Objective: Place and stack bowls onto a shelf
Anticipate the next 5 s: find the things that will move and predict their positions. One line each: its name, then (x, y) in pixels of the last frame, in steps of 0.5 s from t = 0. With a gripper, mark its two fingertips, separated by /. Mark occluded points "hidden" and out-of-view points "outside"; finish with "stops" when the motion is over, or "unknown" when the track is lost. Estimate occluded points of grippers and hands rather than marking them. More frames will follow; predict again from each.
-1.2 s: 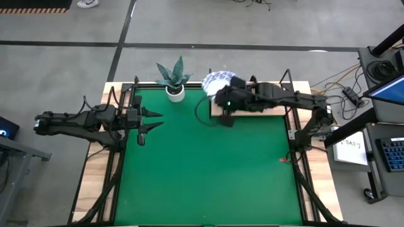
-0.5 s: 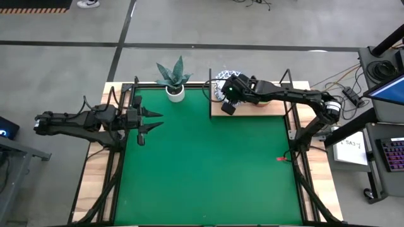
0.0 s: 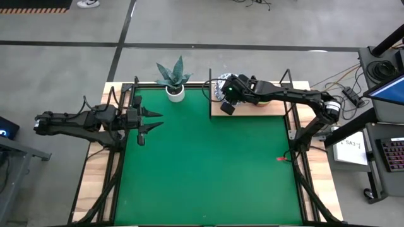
robot's left gripper: (163, 116)/(163, 122) (163, 116)/(163, 122) (162, 119)/(163, 125) (156, 123)/(156, 129) (151, 121)/(151, 125) (158, 127)/(158, 130) (157, 119)/(158, 122) stops
robot's right gripper: (227, 94)/(228, 92) (220, 99)/(221, 97) (221, 121)/(222, 118) (245, 129)/(244, 125) (256, 135)/(256, 131) (256, 141)/(255, 139) (254, 138)/(254, 137) stops

